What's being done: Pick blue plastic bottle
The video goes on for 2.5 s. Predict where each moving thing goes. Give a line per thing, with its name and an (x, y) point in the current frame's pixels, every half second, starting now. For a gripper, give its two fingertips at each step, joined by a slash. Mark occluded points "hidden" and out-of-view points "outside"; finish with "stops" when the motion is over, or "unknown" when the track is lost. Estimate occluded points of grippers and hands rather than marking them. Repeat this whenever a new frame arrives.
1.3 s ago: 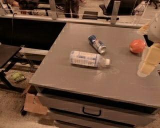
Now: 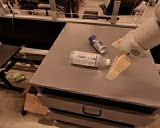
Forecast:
clear plastic bottle with blue and white label: (89, 59) (89, 59) (89, 59) (92, 55) (95, 50) (96, 47)
robot gripper: (110, 78)/(112, 45) (101, 75)/(103, 47) (94, 72)/(94, 52) (97, 67)/(97, 48) (100, 61)/(101, 45) (102, 57)/(104, 42)

